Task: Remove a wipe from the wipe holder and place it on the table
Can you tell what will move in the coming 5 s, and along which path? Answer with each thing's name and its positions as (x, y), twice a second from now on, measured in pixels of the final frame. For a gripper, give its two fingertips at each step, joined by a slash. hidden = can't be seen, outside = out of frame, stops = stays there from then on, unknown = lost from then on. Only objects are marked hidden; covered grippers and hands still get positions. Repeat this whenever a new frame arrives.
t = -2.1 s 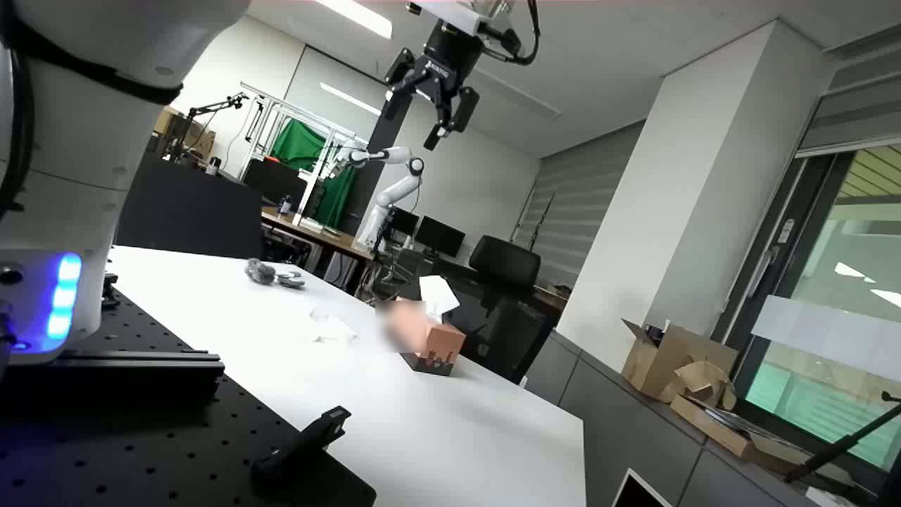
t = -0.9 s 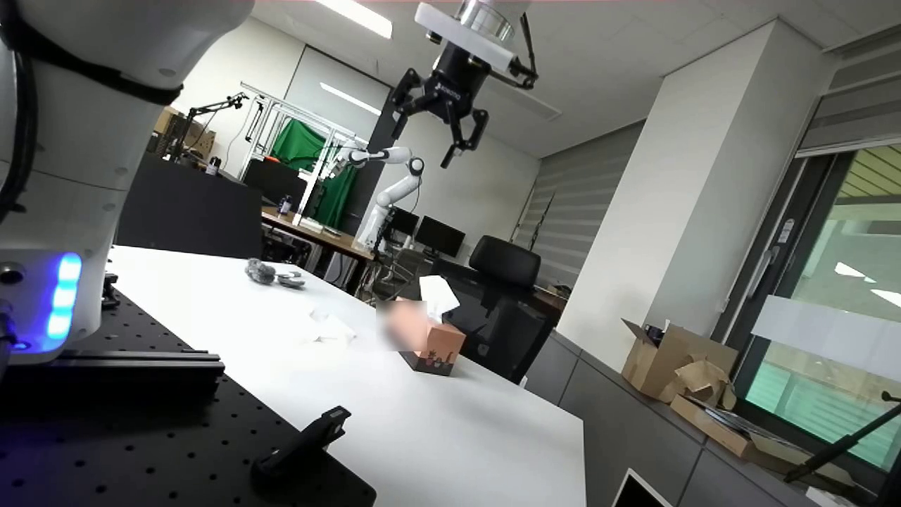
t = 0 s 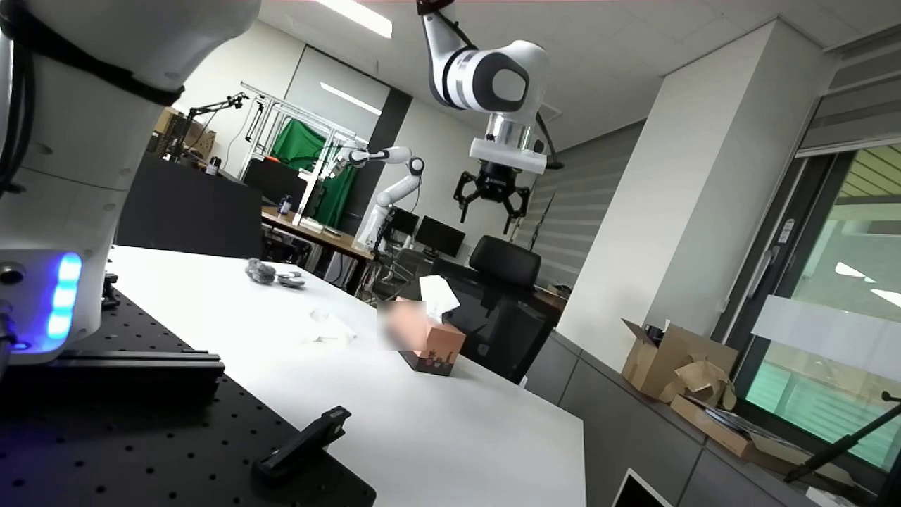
gripper: (504, 231)/(465, 221) (506, 225)/(466, 216) (505, 226)/(466, 216) (506, 238)/(469, 230) (508, 267)/(476, 261) (492, 276)/(464, 270) (494, 277)/(466, 271) (494, 277)/(466, 271) (482, 281)/(458, 275) (463, 294)/(442, 287) (450, 296)/(436, 293)

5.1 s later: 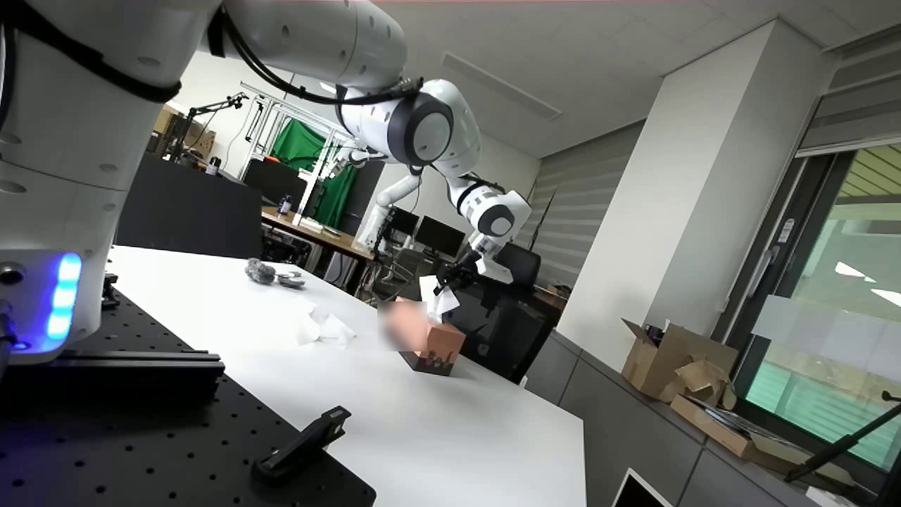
white tissue: (438, 297) (439, 296) (436, 286) (430, 267) (413, 255) (378, 257) (343, 258) (332, 273) (322, 287) (322, 289) (314, 295)
gripper: (447, 296)/(436, 294) (442, 292)/(441, 292) (449, 270)/(449, 269) (447, 232)/(447, 232) (411, 216)/(411, 216) (377, 213)/(377, 213) (360, 223)/(360, 222) (340, 236)/(340, 236) (334, 248)/(334, 247) (336, 248)/(336, 247) (328, 249)/(328, 249)

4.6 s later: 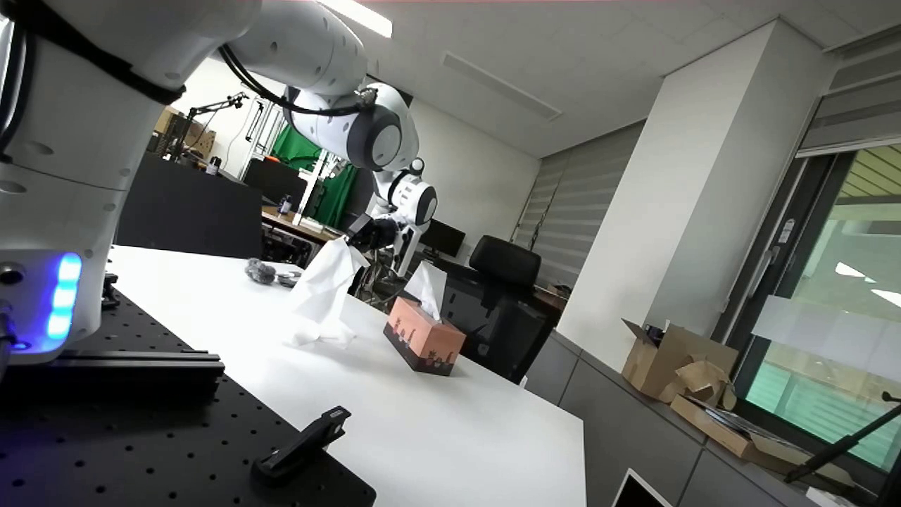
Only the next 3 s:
white tissue: (322, 289) (312, 297) (310, 312) (309, 328) (308, 342) stops
gripper: (335, 247)/(335, 247) (327, 253)/(327, 252) (322, 300)/(322, 300) (322, 321)/(322, 320) (329, 320)/(322, 312) (337, 308)/(323, 290) (359, 298)/(343, 284)

